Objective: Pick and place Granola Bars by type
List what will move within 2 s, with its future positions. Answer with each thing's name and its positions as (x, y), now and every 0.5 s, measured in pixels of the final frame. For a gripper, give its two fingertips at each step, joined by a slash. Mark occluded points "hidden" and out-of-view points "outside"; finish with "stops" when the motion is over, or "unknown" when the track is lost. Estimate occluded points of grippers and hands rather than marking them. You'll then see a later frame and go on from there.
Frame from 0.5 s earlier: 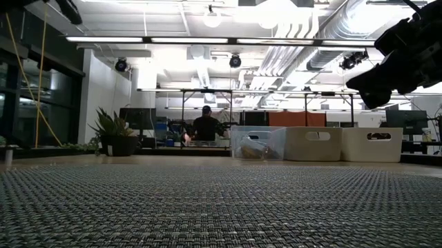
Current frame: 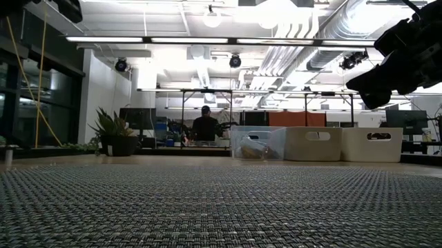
robot's left gripper: outside outside (75, 4)/(75, 4) (88, 39)/(88, 39) (87, 48)/(87, 48)

